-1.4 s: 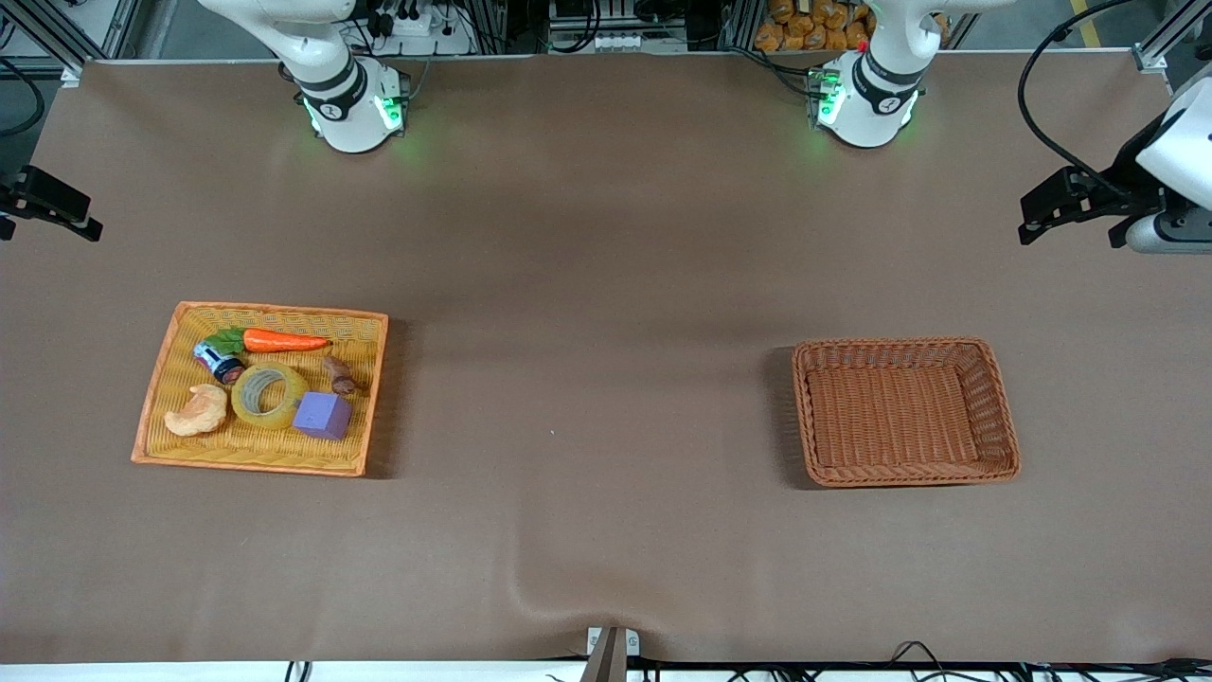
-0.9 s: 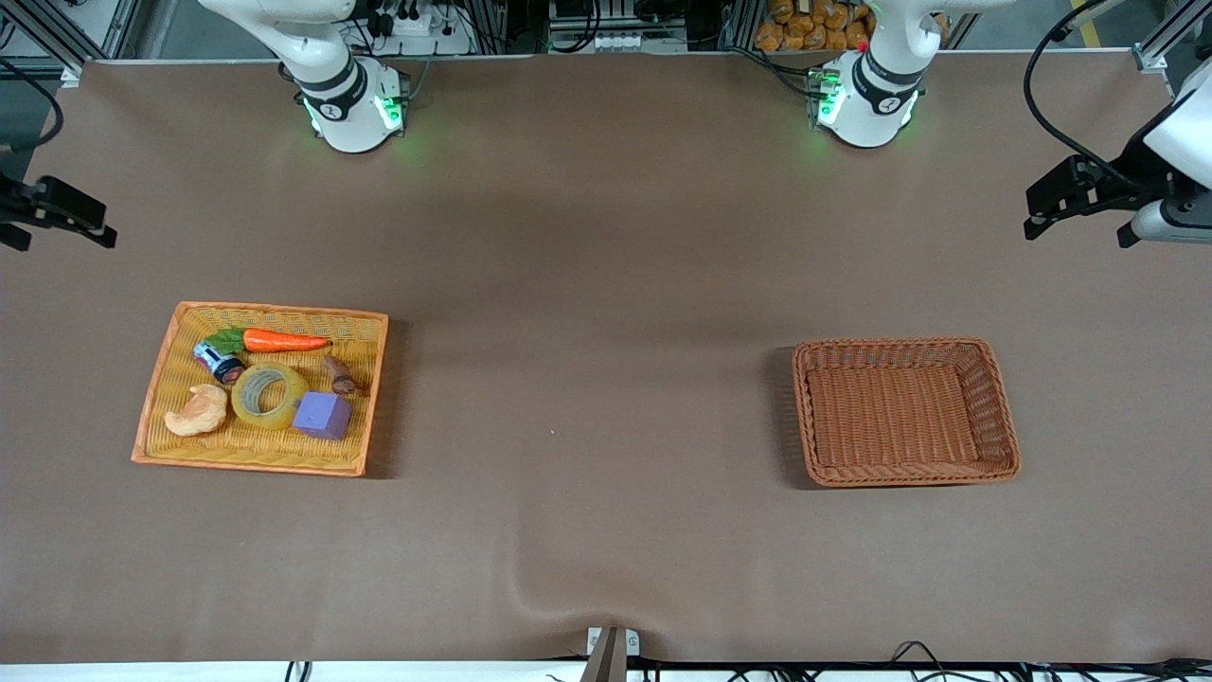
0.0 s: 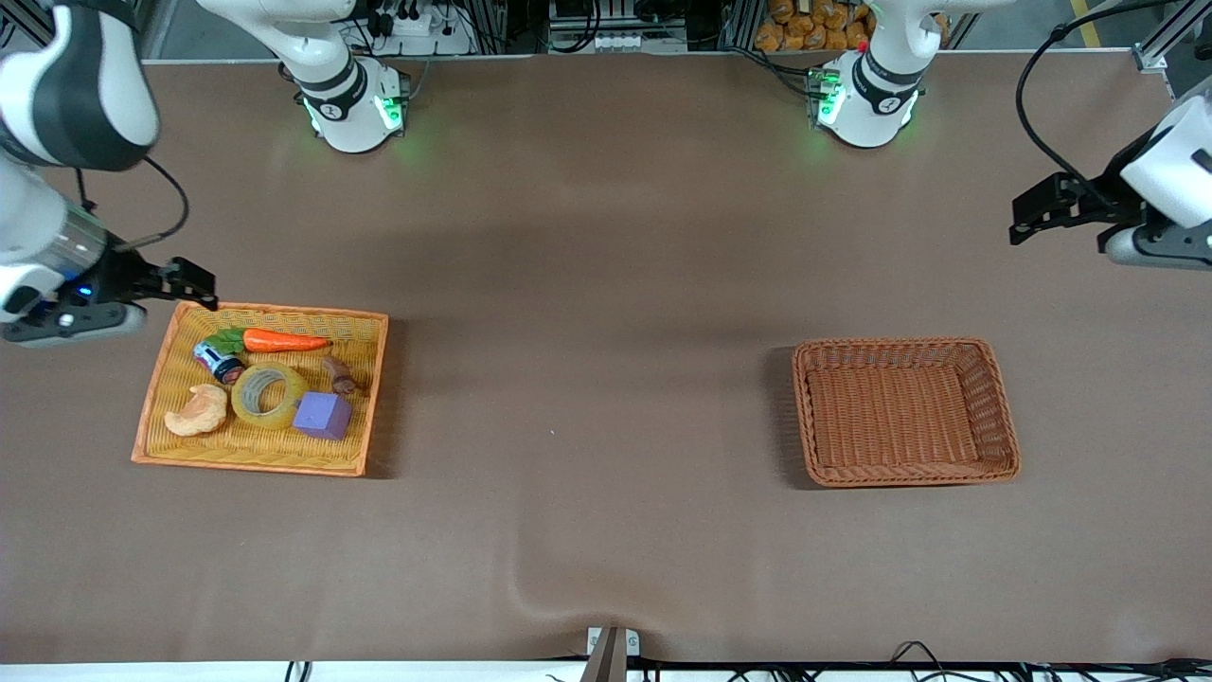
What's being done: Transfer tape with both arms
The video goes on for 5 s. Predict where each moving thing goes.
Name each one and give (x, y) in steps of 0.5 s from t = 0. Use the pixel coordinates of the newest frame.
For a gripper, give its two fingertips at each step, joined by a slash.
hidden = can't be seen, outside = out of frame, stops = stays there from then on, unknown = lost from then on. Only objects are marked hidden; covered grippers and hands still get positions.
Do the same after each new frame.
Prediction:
yellow tape roll: (269, 394) (269, 394) (269, 394) (269, 394) (268, 395) (261, 398) hidden hidden hidden (608, 377) (608, 377)
robot's left gripper: (1014, 239)/(1094, 246) (990, 242)/(1064, 250) (971, 244)/(1043, 254) (942, 237)/(1016, 252) (917, 231)/(995, 248) (925, 231)/(1003, 251) (944, 235)/(1021, 256) (940, 236)/(1016, 258) (880, 224)/(950, 248) (835, 233)/(905, 250) (828, 291)/(897, 304)
robot's right gripper: (146, 318)/(213, 306) (211, 358)/(265, 335) (249, 383)/(294, 352) (274, 389)/(306, 367) (270, 375)/(280, 367) (300, 376)/(313, 368) (508, 382)/(520, 378) (626, 370)/(638, 368) (627, 381)/(646, 378) (569, 385)/(624, 376) (358, 365)/(428, 359)

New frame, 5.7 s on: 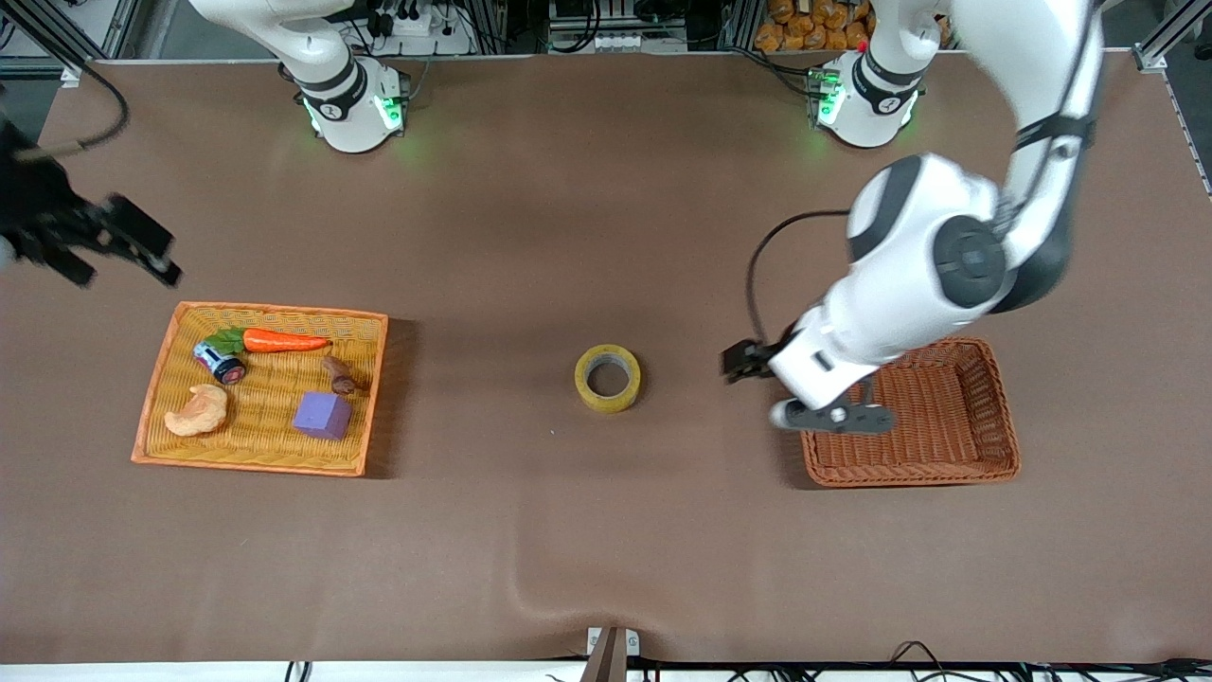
yellow tape roll: (608, 377) (608, 377) (608, 379) (608, 379) (608, 378) (608, 370) (608, 377) (680, 384) (760, 390) (887, 387) (927, 396)
robot's left gripper: (731, 378)/(794, 383) (633, 392)/(690, 398) (606, 366)/(656, 374) (611, 369)/(660, 377) (611, 364)/(646, 372) (620, 371)/(631, 374) (627, 379)/(639, 381) (694, 392)/(708, 396) (795, 410)/(809, 417) (918, 406)/(931, 414) (988, 412)/(1001, 419)
robot's right gripper: (97, 283)/(178, 283) (44, 223)/(122, 225) (18, 217)/(96, 218) outside/(77, 214) outside/(73, 215) outside/(67, 221) (2, 226)/(83, 224) (19, 224)/(98, 221) stops

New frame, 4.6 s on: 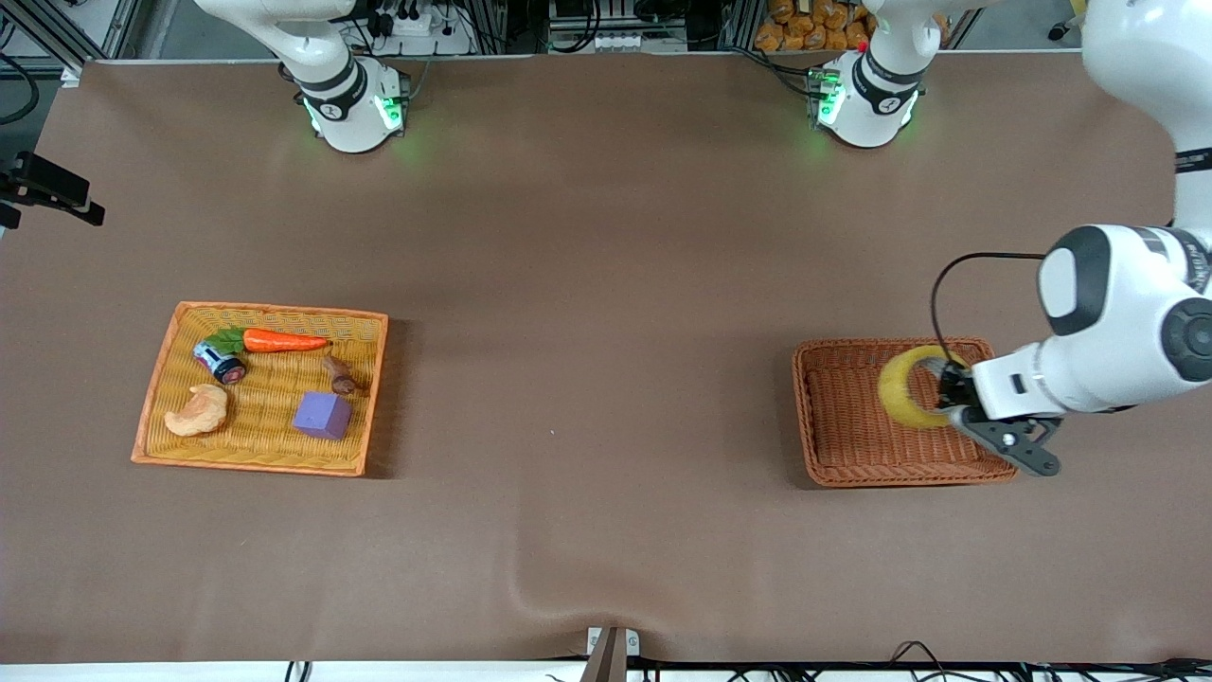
robot's left gripper: (944, 405)/(957, 413) (983, 414)/(996, 419) (948, 411)/(961, 414) (927, 410)/(965, 416) (923, 399)/(983, 408) (915, 327)/(981, 337) (939, 278)/(1016, 287) (1039, 240)/(1125, 249) (1057, 233)/(1142, 240) (1042, 236)/(1126, 243) (1047, 249)/(1126, 240)
robot's right gripper: (20, 221)/(99, 218) (18, 221)/(97, 218) (16, 227)/(95, 224) (10, 229)/(89, 227) (8, 229)/(88, 227) (9, 230)/(88, 228) (6, 231)/(85, 229) (3, 233)/(84, 232) outside/(75, 239) outside/(65, 240) outside/(76, 240)

